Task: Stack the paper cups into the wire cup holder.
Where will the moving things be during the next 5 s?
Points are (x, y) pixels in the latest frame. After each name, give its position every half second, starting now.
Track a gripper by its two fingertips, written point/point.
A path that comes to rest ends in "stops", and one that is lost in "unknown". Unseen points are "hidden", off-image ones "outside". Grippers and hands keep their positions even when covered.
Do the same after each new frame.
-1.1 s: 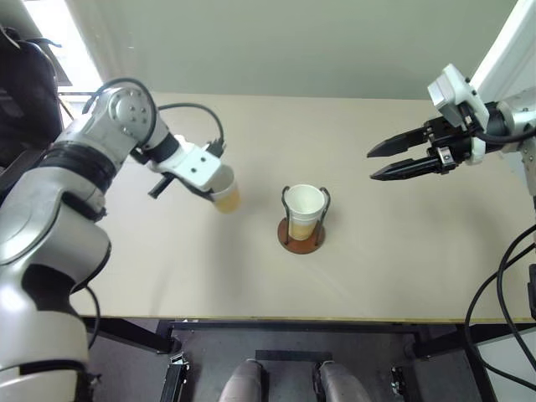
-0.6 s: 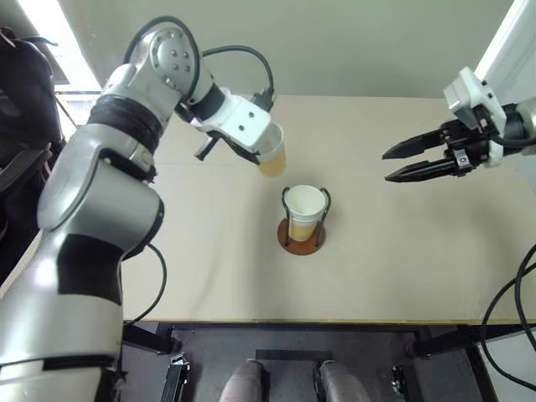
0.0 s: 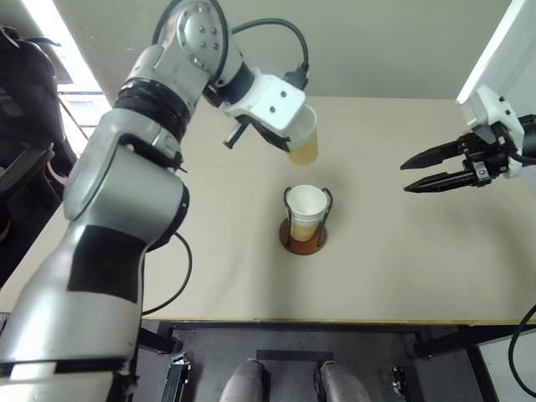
white and tan paper cup: (301, 135) (310, 142) (314, 154) (317, 166) (314, 174) (316, 180) (315, 187) (316, 199) (315, 200) (310, 199) (310, 199)
left gripper: (290, 152)/(301, 126) (298, 158)/(310, 132) (302, 169)/(313, 143) (305, 180)/(317, 154) (302, 186)/(314, 161) (303, 191)/(316, 166) (302, 195)/(316, 172) (300, 200)/(319, 180) (316, 178)/(343, 138) (256, 106)/(232, 74) (260, 110)/(229, 90)
right gripper: (403, 189)/(400, 168) (409, 186)/(406, 165) (413, 181)/(409, 160) (416, 176)/(413, 154) (415, 175)/(412, 153) (415, 175)/(412, 153) (417, 175)/(414, 153) (417, 176)/(414, 153) (416, 175)/(415, 153) (430, 143)/(442, 129) (404, 148)/(418, 139)

